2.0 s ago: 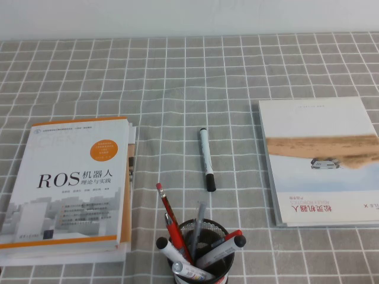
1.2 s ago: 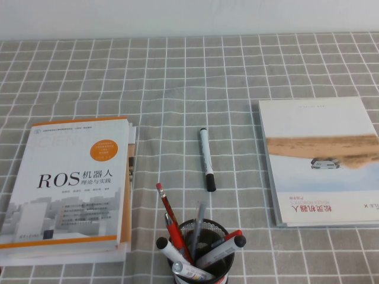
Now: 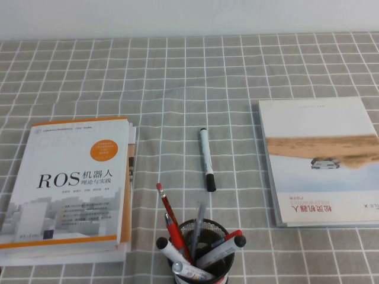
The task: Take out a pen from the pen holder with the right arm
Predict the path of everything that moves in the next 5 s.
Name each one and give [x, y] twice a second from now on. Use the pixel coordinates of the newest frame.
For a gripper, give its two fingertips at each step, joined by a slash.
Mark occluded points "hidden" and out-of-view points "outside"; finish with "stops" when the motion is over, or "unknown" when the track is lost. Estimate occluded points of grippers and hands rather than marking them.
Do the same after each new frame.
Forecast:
black robot gripper: outside outside [307, 193]/[309, 186] [253, 190]/[269, 179] [259, 238]/[283, 212] [236, 262]/[258, 235] [232, 253]/[254, 228] [228, 244]/[250, 222] [222, 244]/[244, 220] [212, 249]/[233, 224] [220, 250]/[239, 228]

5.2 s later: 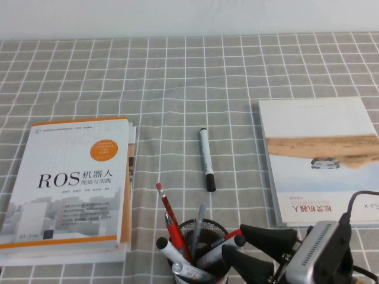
white marker with black cap: [217, 253] [217, 255] [217, 258] [218, 258] [221, 250] [229, 240] [233, 211] [236, 178] [240, 144] [224, 147] [223, 155]
black robot gripper: [223, 250]/[241, 229] [222, 253]/[240, 232] [220, 260]/[234, 239] [223, 255]/[234, 239] [227, 245]/[238, 231] [240, 233]/[253, 219] [244, 197]/[257, 183] [244, 154]/[258, 141] [245, 111]/[260, 99] [221, 112]/[234, 107] [216, 120]/[230, 117]

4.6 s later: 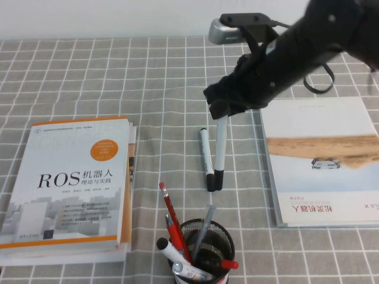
white marker with black cap: [220, 150] [224, 156] [222, 161] [220, 164] stops
black robot gripper: [214, 115]/[227, 111] [216, 121]/[230, 119] [215, 127]/[230, 125] [215, 128]/[229, 127] [231, 90]/[239, 89] [289, 64]/[294, 61] [352, 93]/[355, 89] outside outside outside outside

